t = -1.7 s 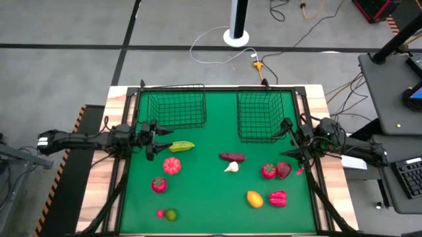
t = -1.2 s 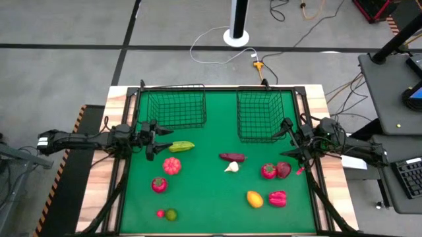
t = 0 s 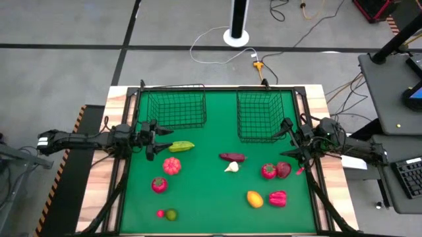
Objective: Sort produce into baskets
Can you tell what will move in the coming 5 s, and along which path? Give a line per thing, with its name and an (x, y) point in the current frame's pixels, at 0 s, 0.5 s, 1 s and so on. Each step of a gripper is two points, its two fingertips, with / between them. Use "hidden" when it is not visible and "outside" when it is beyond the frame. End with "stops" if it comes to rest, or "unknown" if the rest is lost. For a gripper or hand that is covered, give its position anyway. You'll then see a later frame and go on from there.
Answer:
robot's left gripper: (174, 133)/(173, 144) (171, 127)/(168, 134) (169, 123)/(166, 130) (168, 120)/(164, 127) (174, 126)/(171, 134) (170, 156)/(171, 168) (168, 152)/(173, 166) (169, 156)/(174, 170) (169, 157)/(174, 171) stops
robot's right gripper: (280, 154)/(271, 138) (280, 154)/(271, 138) (275, 144)/(270, 130) (274, 143)/(269, 129) (271, 128)/(272, 115) (270, 129)/(271, 118) (271, 134)/(270, 122) (270, 137)/(268, 126) stops

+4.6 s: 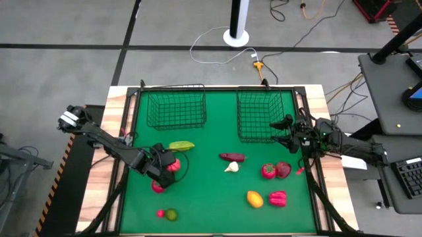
pink-red pumpkin: (172, 164) (173, 165) (172, 165) (171, 165) (175, 166) (205, 141) (236, 121) (252, 118) (256, 122) (257, 125) (253, 132)
robot's left gripper: (170, 158)/(175, 171) (172, 158)/(177, 172) (170, 157)/(176, 173) (170, 157)/(175, 172) (173, 160)/(176, 173) (202, 137)/(205, 152) (236, 106)/(240, 121) (253, 111)/(257, 125) (255, 116)/(257, 130) (258, 116)/(260, 130) (255, 115)/(256, 132)
robot's right gripper: (270, 138)/(268, 127) (270, 138)/(268, 127) (270, 137)/(268, 127) (270, 137)/(268, 127) (270, 138)/(268, 127) (276, 133)/(273, 122) (283, 127)/(281, 114) (281, 127)/(280, 114) (279, 129)/(278, 117) stops

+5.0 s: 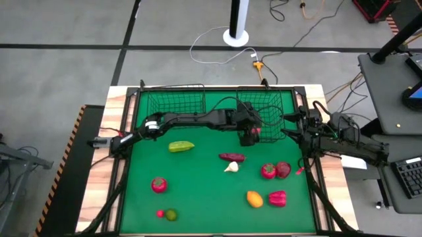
white garlic bulb: (232, 167) (232, 167) (232, 167) (232, 167) (232, 167) (232, 167) hidden hidden hidden hidden (234, 154)
robot's left gripper: (255, 115)/(256, 132) (244, 118)/(244, 135) (207, 126)/(212, 143) (188, 136)/(194, 153) (185, 134)/(191, 150) (190, 135)/(197, 151) (191, 132)/(198, 149) (190, 131)/(196, 148) (190, 129)/(197, 146) (194, 145)/(198, 162) (184, 157)/(189, 173)
robot's right gripper: (279, 130)/(278, 117) (274, 129)/(273, 116) (264, 133)/(263, 119) (253, 141)/(253, 126) (243, 160)/(243, 143) (242, 174)/(240, 157) (235, 180)/(232, 164) (232, 178)/(230, 165) (228, 178)/(227, 168) (229, 177)/(228, 171) (235, 158)/(234, 152)

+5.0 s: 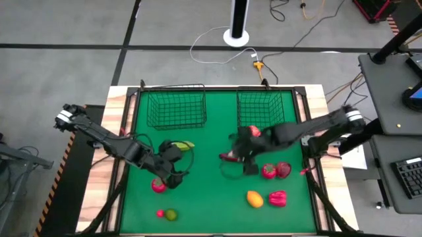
white garlic bulb: (234, 154) (258, 105) hidden hidden hidden hidden hidden hidden hidden hidden hidden
red tomato: (159, 185) (159, 185) (159, 185) (159, 185) (159, 185) (159, 185) (159, 185) (159, 185) (159, 184) (160, 184) (165, 178)
robot's left gripper: (184, 157)/(189, 173) (163, 165)/(172, 179) (152, 167)/(160, 183) (152, 174)/(159, 190) (151, 175)/(157, 189) (162, 165)/(168, 181) (157, 175)/(162, 189) (156, 175)/(162, 188) (158, 177)/(163, 189) (159, 179)/(163, 189) (164, 176)/(168, 186)
robot's right gripper: (235, 158)/(234, 152) (255, 111)/(259, 106) (249, 113)/(256, 104) (244, 118)/(250, 108) (242, 121)/(248, 110) (240, 121)/(247, 110) stops

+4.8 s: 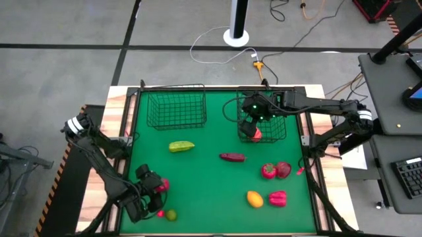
red tomato: (162, 185) (171, 167) (170, 144) (156, 156) (147, 168) hidden hidden hidden (156, 159) hidden hidden
light green gourd: (181, 146) (181, 146) (181, 146) (183, 150) (185, 156) stops
robot's left gripper: (161, 179)/(165, 189) (169, 160)/(175, 170) (170, 121)/(176, 131) (175, 100)/(179, 108) (167, 127)/(169, 133) (154, 155)/(157, 161) (149, 151)/(157, 164) (144, 154)/(155, 166) (144, 160)/(154, 171) (151, 157)/(161, 168) (148, 152)/(158, 163)

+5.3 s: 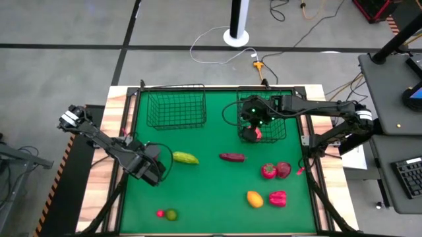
robot's left gripper: (147, 149)/(157, 160) (144, 149)/(154, 159) (144, 149)/(155, 159) (144, 150)/(155, 159) (149, 153)/(159, 163) (151, 155)/(160, 166) (157, 155)/(166, 167) (150, 153)/(160, 164) (149, 150)/(158, 160) (152, 148)/(161, 158) (152, 149)/(161, 158)

